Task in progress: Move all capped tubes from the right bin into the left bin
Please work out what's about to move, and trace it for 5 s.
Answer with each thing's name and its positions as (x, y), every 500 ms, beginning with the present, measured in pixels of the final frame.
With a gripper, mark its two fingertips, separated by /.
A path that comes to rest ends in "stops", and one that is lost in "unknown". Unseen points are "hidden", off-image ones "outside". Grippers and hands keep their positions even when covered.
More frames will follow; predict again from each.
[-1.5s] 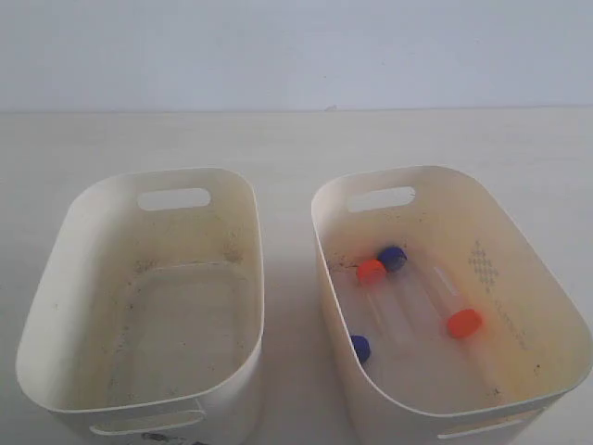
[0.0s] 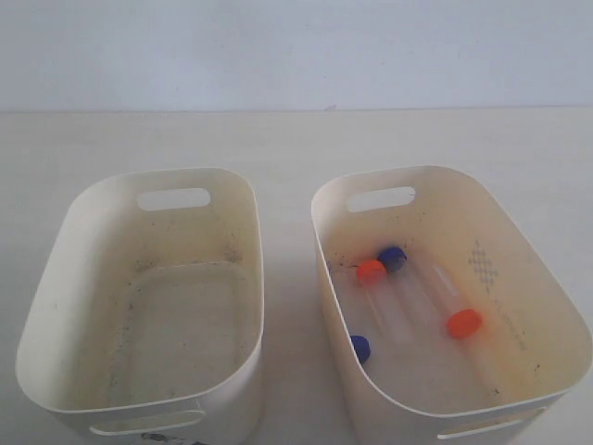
robot's right gripper: outside outside outside outside (420, 183)/(422, 183) (440, 246)/(442, 246) (416, 264)/(417, 264) (392, 286)/(393, 286) (388, 270)/(390, 269) (395, 292)/(396, 292) (398, 294)/(399, 293)

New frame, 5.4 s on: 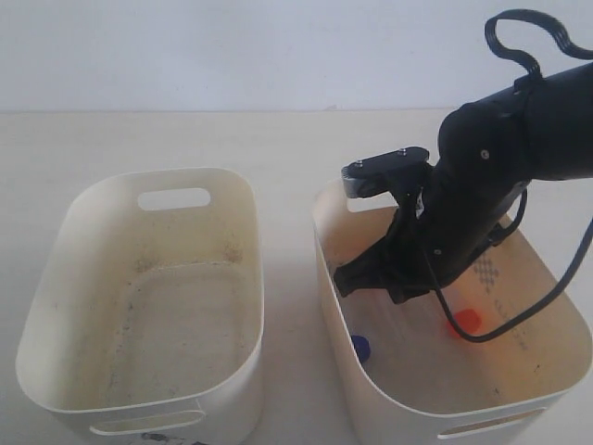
clear tube with orange cap: (385, 302) (382, 302) (372, 304) (369, 304) (365, 304) (312, 120) (189, 148) (145, 297) (135, 388) stops
clear tube with blue cap: (409, 287) (409, 287) (409, 287) hidden hidden (385, 298) (379, 300) stops
robot's right gripper: (396, 294)/(397, 294) (368, 305)/(417, 289) (367, 300)/(415, 288) (369, 313)/(411, 302) (375, 321)/(402, 314) (315, 93)/(351, 96) (125, 184)/(168, 170) (168, 193)/(168, 193) (403, 206)/(404, 206) (389, 247)/(389, 247) (389, 269)/(389, 269)

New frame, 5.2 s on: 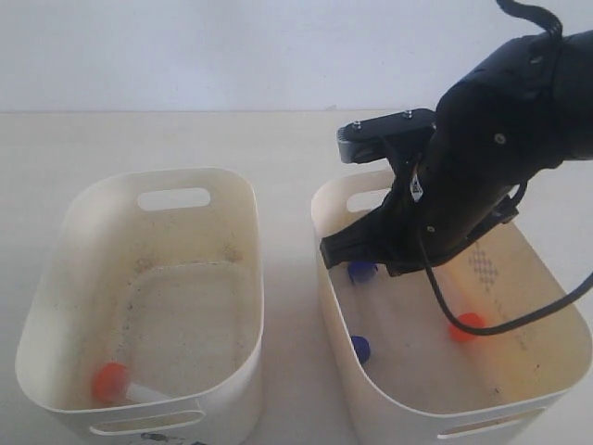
clear tube with blue cap: (377, 300) (377, 300) (377, 300) (374, 301) (371, 302) (371, 300) (372, 295) (379, 141) (233, 193) (196, 288) (164, 304)
clear tube with blue cap: (347, 317) (347, 318) (346, 319) (341, 322) (337, 324) stops
clear tube with orange cap: (449, 299) (449, 299) (449, 299) (445, 297) (439, 296) (436, 295) stops
cream plastic bin with checkered logo: (447, 306) (446, 306) (445, 306) (439, 307) (434, 307) stops
robot's right gripper: (392, 267)/(392, 267) (396, 262)/(397, 262) (396, 275)/(396, 275) (389, 287)/(390, 287) (380, 284)/(380, 284) (349, 292)/(407, 280) (365, 320)/(393, 314) (356, 164)/(391, 162) (206, 208)/(243, 195) (225, 211)/(227, 210) (382, 125)/(383, 124)

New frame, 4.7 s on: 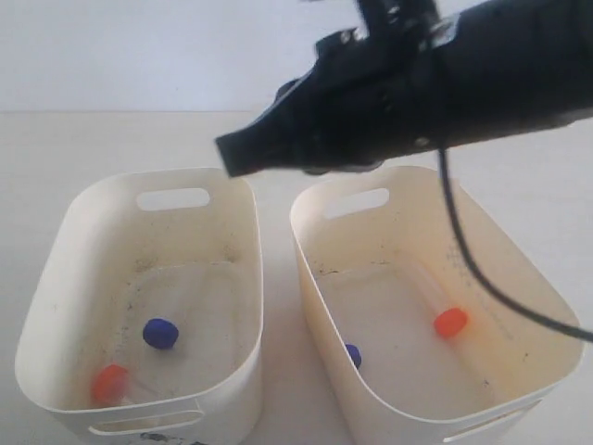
clear tube with blue cap: (175, 305) (157, 303) (143, 302) stops
clear tube with blue cap: (335, 326) (335, 326) (335, 326) (335, 326) (335, 326) (335, 326) (329, 329) (325, 330) (294, 295) (241, 236) (188, 177)
clear tube with orange cap: (433, 295) (433, 295) (433, 295) (433, 295) (433, 295) (433, 295) (428, 295) (423, 296) (422, 297) stops
cream plastic bin with checkered logo: (430, 307) (430, 307) (430, 307) (430, 307) (430, 307) (430, 307) (423, 308) (419, 309) (417, 309) (414, 309) (410, 310)
robot's right gripper: (250, 142)/(252, 142) (411, 177)/(412, 177) (387, 288)/(387, 287) (381, 300)/(381, 300) (368, 317)/(373, 316) (324, 318)/(403, 308) (322, 304)/(401, 297) (310, 330)/(390, 319) (337, 332)/(364, 330) (321, 223)/(350, 217) (176, 150)/(215, 151)

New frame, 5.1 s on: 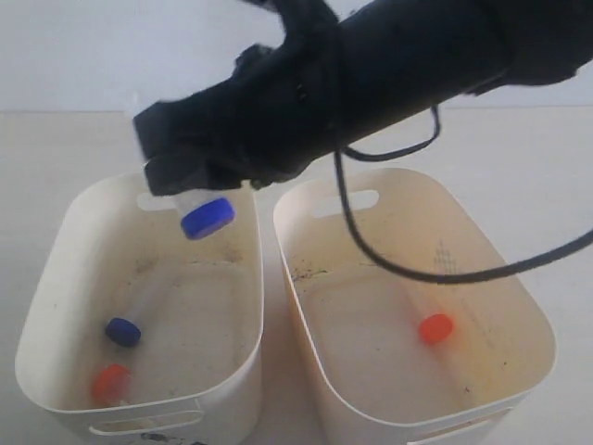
clear tube with blue cap: (143, 302) (174, 307) (205, 311) (216, 312) stops
robot's right gripper: (139, 183)/(179, 178) (144, 210)/(146, 210) (326, 221)/(326, 221) (437, 263)/(438, 263) (440, 289)/(440, 289) (422, 312)/(423, 311) (409, 322)/(410, 321) (386, 338)/(424, 303) (366, 347)/(435, 291) (371, 343)/(433, 300) (397, 326)/(422, 310)

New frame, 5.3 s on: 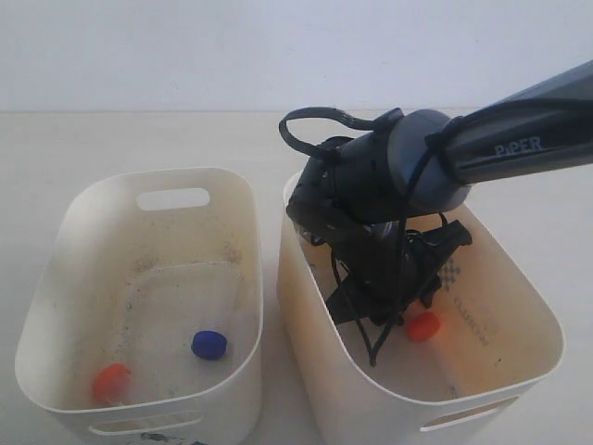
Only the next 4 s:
clear tube with orange cap: (407, 299) (411, 277) (364, 190) (256, 214) (158, 312) (169, 309) (162, 311) (165, 310) (168, 310)
robot's right gripper: (397, 326)/(422, 310) (413, 321)/(438, 304) (397, 232)/(431, 218) (155, 141)/(197, 138) (235, 86)/(237, 86) (274, 39)/(276, 39) outside outside outside

